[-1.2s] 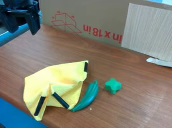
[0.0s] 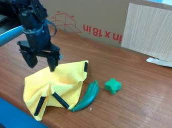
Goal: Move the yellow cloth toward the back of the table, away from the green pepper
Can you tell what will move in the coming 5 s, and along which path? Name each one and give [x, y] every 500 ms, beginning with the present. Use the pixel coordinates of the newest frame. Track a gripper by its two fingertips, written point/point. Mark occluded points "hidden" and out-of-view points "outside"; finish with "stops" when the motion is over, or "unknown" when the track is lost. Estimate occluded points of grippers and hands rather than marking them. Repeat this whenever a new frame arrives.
yellow cloth with black strips: [53, 86] [53, 86] [53, 86] [52, 86] [50, 83] [51, 69] [51, 54] [47, 47] [45, 57] [43, 64] [42, 69]
black robot gripper: [32, 67]/[52, 71] [37, 75]/[57, 78] [32, 80]/[52, 81] [29, 81]/[48, 82] [28, 78]/[46, 80] [30, 66]/[47, 67] [31, 51]/[47, 51] [27, 46]/[43, 44] [21, 57]/[39, 55] [17, 61]/[37, 60] [15, 63]/[35, 63]

